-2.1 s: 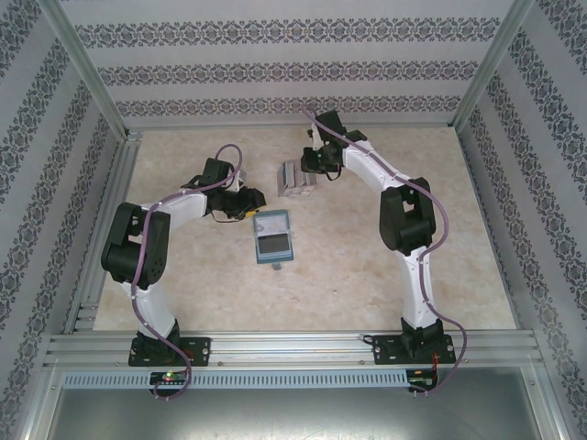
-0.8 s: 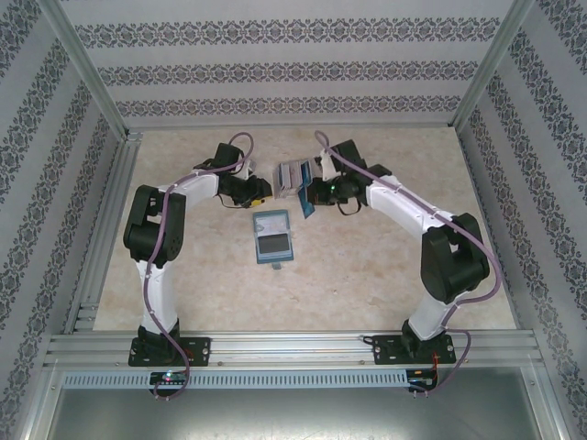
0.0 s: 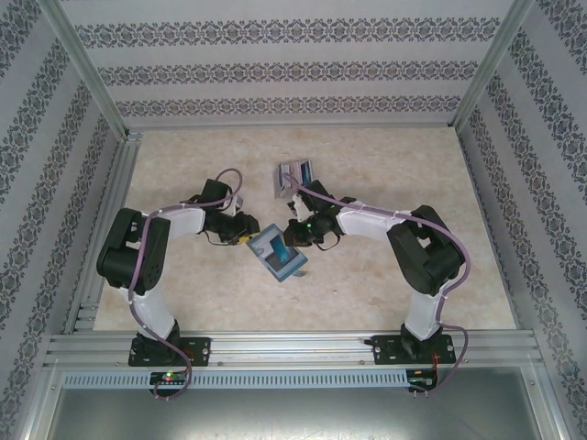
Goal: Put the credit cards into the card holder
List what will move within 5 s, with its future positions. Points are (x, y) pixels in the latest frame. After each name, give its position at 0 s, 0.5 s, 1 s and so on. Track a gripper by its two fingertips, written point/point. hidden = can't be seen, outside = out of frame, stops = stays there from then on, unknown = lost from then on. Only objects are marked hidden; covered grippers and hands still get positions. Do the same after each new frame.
teal card holder wallet: (277, 252) (293, 252) (299, 256) stops
blue credit card: (280, 249) (303, 231) (305, 236) (304, 248) (302, 255) (296, 254) (289, 255) stops
robot's left gripper: (252, 237)/(259, 233) (267, 248)/(275, 245) (272, 258)/(278, 255) (274, 256)/(275, 256) (274, 257)/(274, 257) (274, 257)/(274, 257) (274, 257)/(274, 257) (274, 257)/(274, 257) (274, 257)/(274, 257) (268, 258)/(275, 255) (277, 244)/(282, 242)
robot's right gripper: (286, 243)/(287, 243) (305, 227)/(306, 227) (308, 232)/(310, 232) (306, 249)/(307, 249) (308, 251)/(309, 251) (303, 251)/(304, 251) (292, 252)/(294, 253) (292, 252)/(302, 253) (296, 256)/(300, 256) (295, 254)/(299, 254) (317, 255)/(325, 257)

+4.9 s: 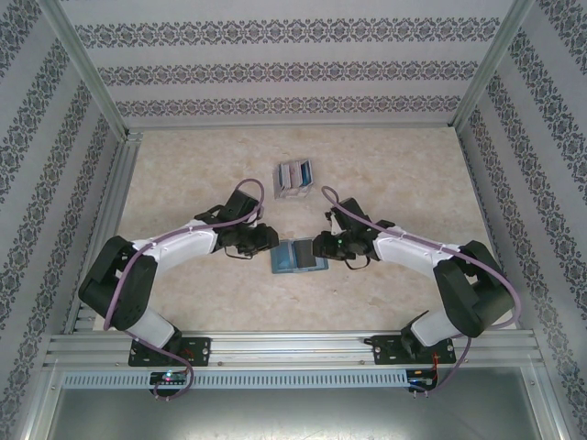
robot's left gripper: (269, 247)/(277, 245) (293, 252)/(295, 251) (298, 253)/(299, 253) (300, 253)/(300, 253) (300, 253)/(300, 253) (299, 253)/(299, 253) (284, 256)/(286, 255) (265, 237)/(267, 236) (259, 223)/(261, 222) (262, 195)/(265, 194) (261, 165)/(265, 164)
robot's right gripper: (314, 251)/(322, 252) (314, 254)/(322, 256) (313, 254)/(321, 256) (310, 253)/(319, 254) (305, 245)/(313, 247) (296, 242)/(303, 245) (286, 246)/(293, 249) (285, 249)/(293, 251) (287, 242)/(295, 244) (296, 201)/(305, 203) (309, 153)/(318, 156)

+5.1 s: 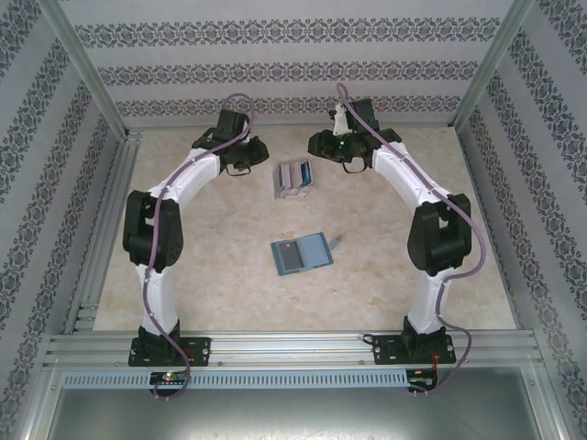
robot's left gripper: (261, 157)/(265, 155) (265, 154)/(270, 151) (269, 164)/(275, 161) (271, 175)/(277, 172) (274, 176)/(280, 173) (275, 174)/(281, 171) (275, 174)/(281, 171) (275, 174)/(281, 171) (276, 173)/(282, 170) (273, 175)/(279, 172) (270, 173)/(277, 169)
robot's right gripper: (310, 149)/(319, 152) (308, 163)/(318, 166) (304, 167)/(314, 169) (299, 168)/(309, 171) stops

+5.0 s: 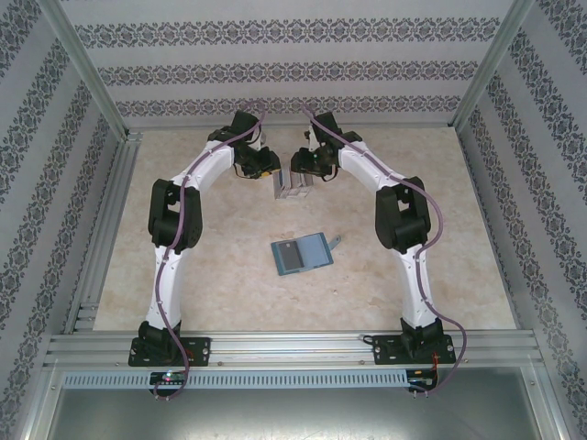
black credit card: (304, 173) (303, 173) (301, 173) (299, 172) (302, 169) (305, 184) (307, 212) (307, 230) (306, 241) (305, 251) (304, 252)
robot's left gripper: (270, 173)/(277, 169) (269, 173)/(277, 169) (269, 173)/(277, 169) (269, 173)/(277, 170) (269, 175)/(276, 171) (265, 178)/(273, 174) (257, 211)/(264, 207) (267, 239)/(274, 237) (275, 252)/(282, 250) (275, 256)/(281, 254) (276, 257)/(281, 255)
robot's right gripper: (295, 169)/(306, 172) (294, 170)/(304, 172) (296, 170)/(302, 171) (298, 169)/(300, 170) (304, 167)/(304, 167) (312, 164)/(313, 164) (315, 208)/(315, 209) (304, 237)/(305, 237) (309, 246)/(310, 247) stops

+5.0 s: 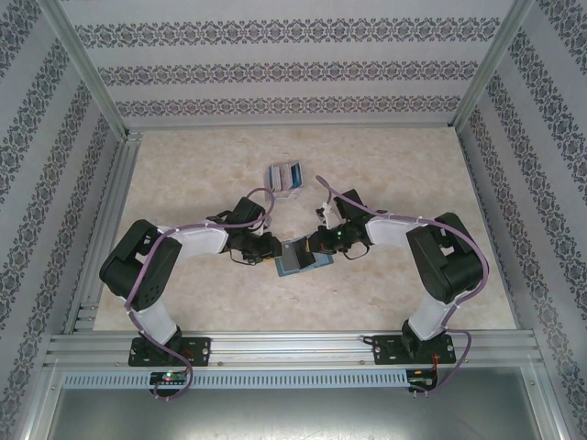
teal card holder wallet: (303, 255) (303, 255) (304, 255) (305, 254) (305, 253) (305, 252) (305, 252) (304, 252) (305, 249) (302, 243) (300, 237)
robot's left gripper: (276, 257)/(281, 255) (276, 257)/(281, 256) (276, 257)/(281, 256) (278, 257)/(283, 256) (278, 257)/(283, 256) (278, 257)/(282, 256) (282, 222)/(285, 221) (281, 241)/(284, 241) (275, 261)/(279, 260) (282, 268)/(286, 268) (295, 235)/(299, 234)
robot's right gripper: (308, 250)/(308, 250) (301, 251)/(302, 251) (301, 251)/(302, 252) (304, 249)/(305, 249) (296, 251)/(298, 251) (296, 250)/(307, 250) (324, 257)/(334, 258) (324, 260)/(333, 262) (314, 253)/(324, 255) (305, 246)/(315, 247) (307, 226)/(318, 227)

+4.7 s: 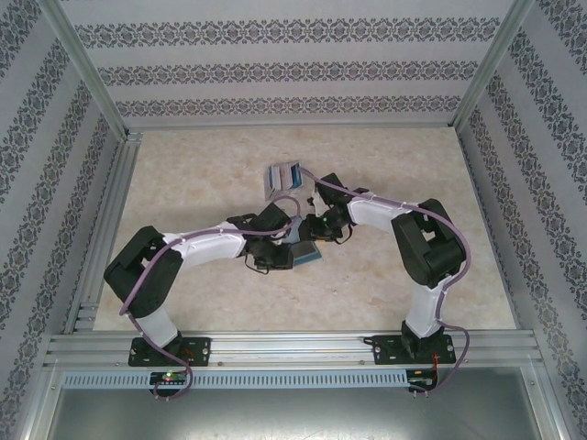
robot's left gripper: (286, 267)/(289, 266) (297, 228)/(301, 228) (267, 235)/(272, 234) (259, 231)/(264, 230) (256, 216)/(263, 213) (259, 189)/(266, 185) (264, 190)/(271, 186) stops
robot's right gripper: (303, 238)/(314, 239) (308, 227)/(319, 227) (298, 214)/(309, 215) (274, 226)/(285, 226) (293, 185)/(305, 186) (296, 164)/(308, 166) (291, 169)/(302, 171) (283, 169)/(294, 171) stops

